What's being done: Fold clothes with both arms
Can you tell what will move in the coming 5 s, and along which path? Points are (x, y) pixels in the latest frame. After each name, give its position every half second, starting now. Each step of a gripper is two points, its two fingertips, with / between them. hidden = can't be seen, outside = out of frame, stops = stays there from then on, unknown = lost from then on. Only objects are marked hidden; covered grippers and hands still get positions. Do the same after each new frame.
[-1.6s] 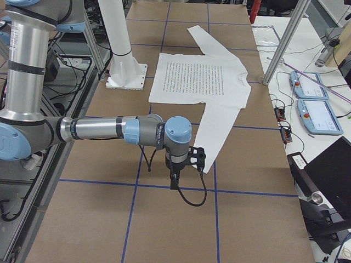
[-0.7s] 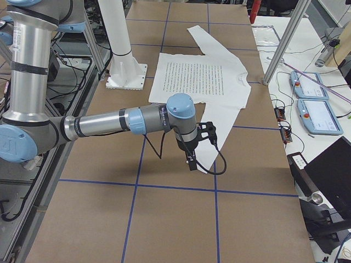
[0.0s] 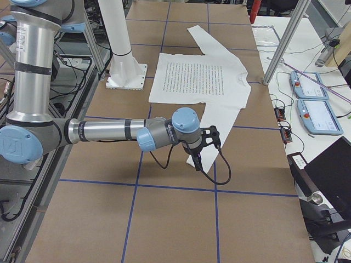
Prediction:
white long-sleeved printed shirt: (205, 87) (205, 87) (205, 87) (205, 87) (205, 87) (205, 87) (205, 87) (205, 86) (205, 84) (204, 81) (203, 78)
robot's right gripper: (195, 148)/(200, 167) (200, 153)/(201, 169) (196, 157)/(197, 172) (193, 158)/(194, 172) (193, 156)/(194, 169) (192, 157)/(194, 168) (195, 158)/(195, 161) (202, 150)/(202, 151) (220, 118)/(220, 118) (226, 81)/(226, 81) (227, 54)/(227, 54)

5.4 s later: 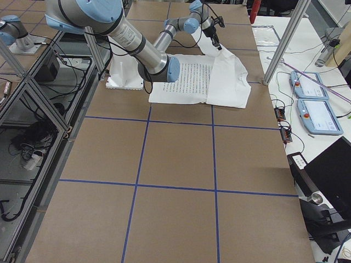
robot's left gripper: outside outside outside outside outside (198, 5)/(194, 10) (194, 18)/(190, 23) (192, 23)/(188, 27) (191, 26)/(186, 30) stops
robot's right gripper: (220, 50)/(220, 50) (215, 45)/(215, 45) (212, 42)/(212, 46) (221, 46)/(221, 53) (227, 68)/(231, 77) (218, 101)/(225, 113) (212, 111)/(219, 124) (211, 112)/(218, 125) stops

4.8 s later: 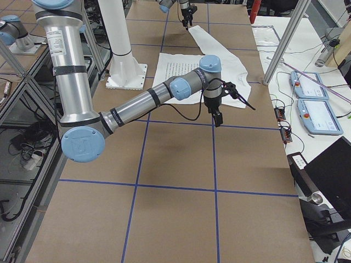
robot's left gripper: (191, 27)/(187, 31) (190, 29)/(188, 32) (190, 30)/(188, 31) (189, 30)/(189, 30) (192, 27)/(192, 27) (210, 22)/(210, 22) (226, 25)/(226, 25) (229, 49)/(229, 49) (211, 72)/(211, 72) (201, 77)/(200, 79) (208, 51)/(203, 56)
robot's right gripper: (211, 113)/(218, 126) (211, 113)/(218, 126) (211, 113)/(218, 126) (211, 113)/(218, 126) (211, 113)/(218, 125) (211, 112)/(218, 125) (211, 112)/(218, 125) (211, 113)/(217, 126) (211, 113)/(217, 126) (211, 113)/(217, 126) (213, 93)/(217, 104)

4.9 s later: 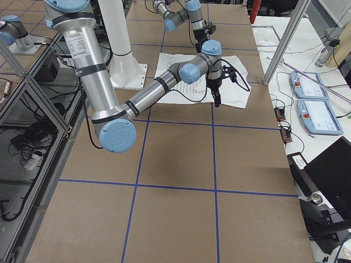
robot's left gripper: (207, 54)/(202, 59) (217, 29)/(210, 35) (220, 16)/(212, 22) (219, 16)/(211, 22) (219, 16)/(211, 22) (219, 16)/(211, 22) (218, 16)/(211, 22) (218, 16)/(211, 21) (218, 15)/(210, 21) (217, 15)/(210, 21) (214, 17)/(207, 23)
robot's right gripper: (213, 95)/(217, 107) (209, 77)/(210, 86) (208, 70)/(208, 76) (209, 74)/(208, 78) (207, 77)/(206, 82) (205, 80)/(205, 82) (204, 81)/(204, 82) (206, 82)/(206, 82) (209, 93)/(209, 93) (209, 95)/(210, 97) (204, 78)/(205, 85)

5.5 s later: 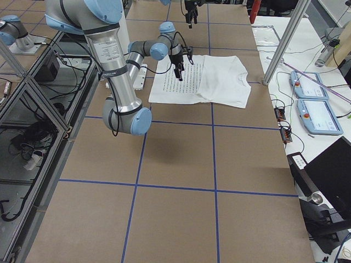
robot's left gripper: (195, 25)/(190, 30) (176, 39)/(173, 43) (166, 49)/(164, 54) (164, 53)/(163, 56) (163, 54)/(162, 57) (162, 55)/(161, 57) (161, 55)/(161, 55) (161, 54)/(161, 54) stops
robot's right gripper: (183, 72)/(181, 81) (164, 76)/(161, 85) (161, 78)/(158, 87) (161, 78)/(158, 87) (161, 78)/(158, 88) (161, 79)/(158, 88) (159, 84)/(157, 93) (158, 91)/(156, 100) (154, 95)/(153, 101) (153, 98)/(152, 103) (153, 100)/(153, 100)

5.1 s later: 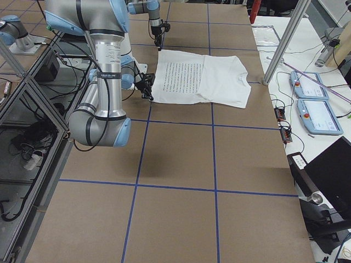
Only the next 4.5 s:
white long-sleeved printed shirt: (200, 79) (193, 76) (186, 73) (192, 75) (198, 77) (203, 79) stops
robot's left gripper: (160, 52)/(160, 52) (158, 46)/(158, 46) (152, 25)/(152, 25) (173, 24)/(173, 24) (197, 23)/(197, 23) (214, 38)/(214, 38) (220, 45)/(220, 45) (221, 48)/(221, 48) (217, 44)/(216, 48) (197, 46)/(194, 51)
robot's right gripper: (153, 100)/(153, 100) (151, 91)/(151, 91) (147, 74)/(147, 74) (169, 70)/(169, 70) (191, 68)/(191, 69) (210, 75)/(210, 75) (223, 83)/(223, 84) (225, 90)/(225, 90) (226, 87)/(227, 92) (222, 84)/(223, 93)

